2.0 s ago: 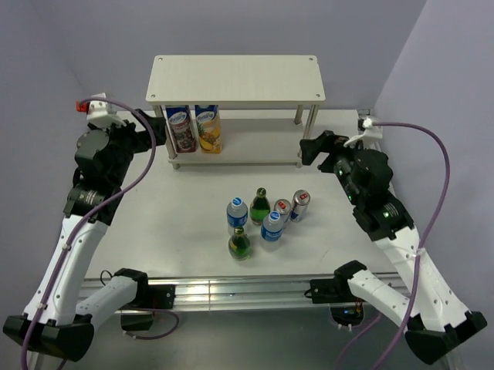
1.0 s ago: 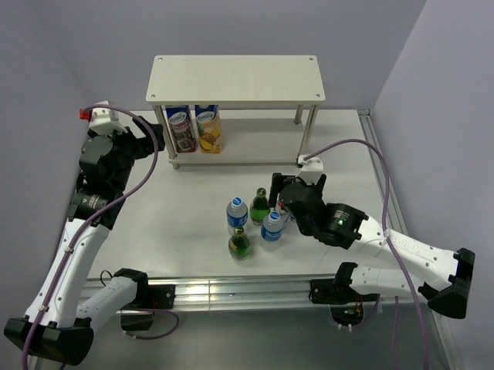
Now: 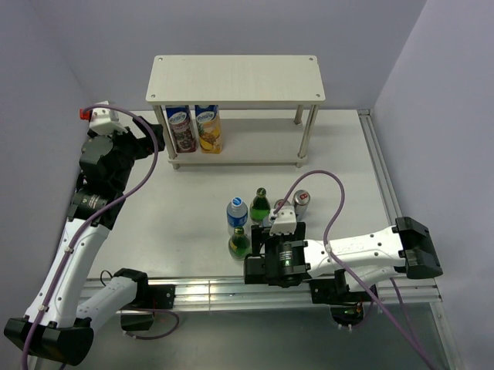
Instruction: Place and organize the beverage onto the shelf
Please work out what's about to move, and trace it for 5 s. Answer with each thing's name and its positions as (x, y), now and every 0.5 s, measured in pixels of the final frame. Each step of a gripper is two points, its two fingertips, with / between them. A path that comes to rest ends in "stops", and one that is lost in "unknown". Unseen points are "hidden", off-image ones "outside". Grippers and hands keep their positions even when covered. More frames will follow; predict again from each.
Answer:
blue-labelled clear plastic bottle: (272, 229) hidden (269, 219) (285, 130) (307, 72) hidden (292, 56) stops
robot's right gripper: (261, 235)/(290, 233) (263, 228)/(282, 228) (259, 222)/(276, 220) (267, 130)/(290, 129) (304, 37)/(327, 44) (283, 56)/(303, 59) (286, 52)/(310, 58) (280, 60)/(307, 66) (278, 88)/(306, 93) (235, 177)/(261, 172) (226, 216)/(251, 211)

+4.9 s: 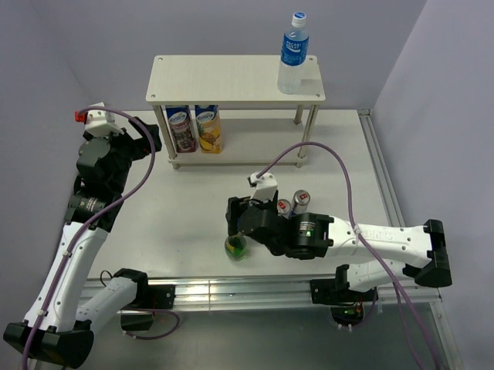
robot's left gripper: (127, 133)/(156, 126) (127, 133)/(156, 126) (127, 133)/(156, 126) (128, 133)/(157, 126) (128, 133)/(157, 126) (128, 133)/(157, 126) (127, 133)/(156, 126) (126, 133)/(155, 126) (125, 133)/(154, 126) (126, 133)/(155, 126) (171, 156)/(199, 158)
robot's right gripper: (227, 215)/(252, 209) (221, 220)/(247, 214) (230, 209)/(246, 207) (231, 205)/(245, 203) (222, 116)/(240, 114) (263, 51)/(282, 52) (273, 49)/(290, 51) (263, 47)/(290, 51) (264, 42)/(294, 47) (263, 85)/(291, 88) (278, 143)/(306, 147)

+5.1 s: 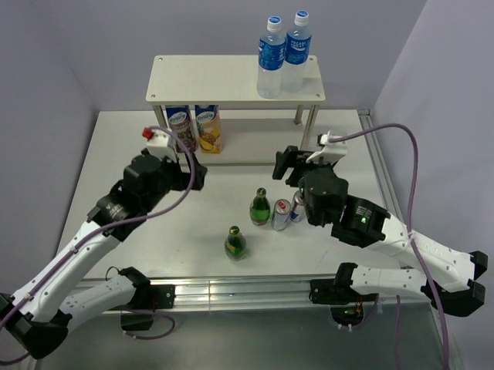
green glass bottle: (235, 244) (235, 244) (235, 244) hidden hidden hidden (183, 87) (170, 66) (168, 58) stops
robot's left gripper: (178, 165)/(206, 168) (221, 229)/(244, 242) (224, 241)/(250, 250) (229, 239)/(248, 244) (220, 237)/(241, 243) (207, 179)/(230, 182) (175, 90)/(201, 90) (160, 71)/(183, 70) (160, 66)/(183, 65) (161, 71)/(189, 70) (155, 97)/(187, 96)
robot's right gripper: (278, 152)/(305, 154) (285, 174)/(311, 176) (290, 178)/(316, 180) (290, 182)/(316, 184) (291, 183)/(317, 185) (290, 182)/(316, 184) (291, 182)/(316, 184) (292, 183)/(318, 185) stops

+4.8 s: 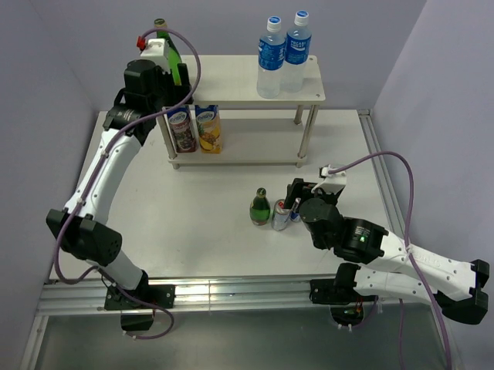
green glass bottle: (260, 207) (260, 207) (260, 207) (261, 207) (262, 207) (253, 207) (238, 175) (223, 108) (214, 73) (205, 63) (200, 62)
robot's left gripper: (161, 87)/(191, 87) (180, 154)/(209, 158) (226, 221)/(247, 231) (244, 212)/(268, 221) (252, 206)/(274, 214) (247, 207)/(265, 213) (231, 186)/(250, 191) (210, 110)/(234, 111) (208, 79)/(232, 80) (197, 73)/(220, 73) (192, 70)/(215, 68)

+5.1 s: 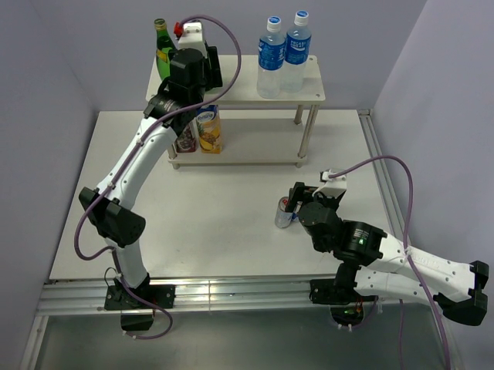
silver can with red tab: (284, 212) (284, 212) (284, 212) (284, 212) (284, 212) (284, 212) (285, 212) (284, 206) (267, 186) (259, 160) (251, 134)
robot's left gripper: (192, 69)/(215, 68) (189, 72)/(214, 70) (189, 80)/(220, 78) (191, 100)/(222, 99) (196, 176)/(224, 178) (242, 223)/(264, 234) (275, 211)/(296, 223) (282, 208)/(295, 215) (262, 188)/(276, 193) (255, 146)/(270, 149) (248, 135)/(261, 136)
robot's right gripper: (291, 189)/(317, 191) (292, 189)/(317, 192) (295, 191)/(320, 194) (296, 192)/(320, 196) (296, 195)/(321, 200) stops

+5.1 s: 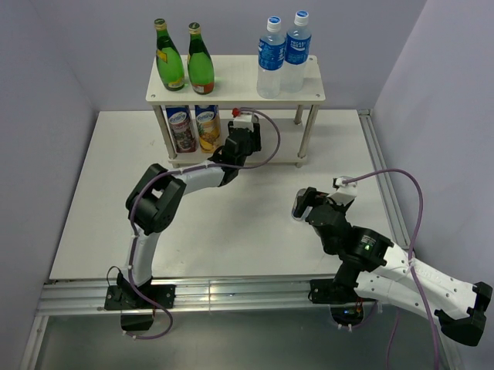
robot's left gripper: (245, 133)/(259, 134) (239, 135)/(262, 137) (234, 146)/(258, 149) (222, 156)/(249, 160) (197, 167)/(225, 170) (199, 172)/(226, 176) (196, 172)/(224, 174) (156, 161)/(189, 161) (145, 169)/(178, 170) stops
robot's right gripper: (299, 197)/(323, 202) (298, 197)/(322, 202) (295, 200)/(319, 207) (292, 214)/(314, 224) (291, 208)/(311, 217) (291, 198)/(307, 207) (289, 196)/(303, 203) (261, 163)/(277, 166) (267, 149)/(281, 151) (264, 138)/(278, 140) (263, 136)/(285, 140)

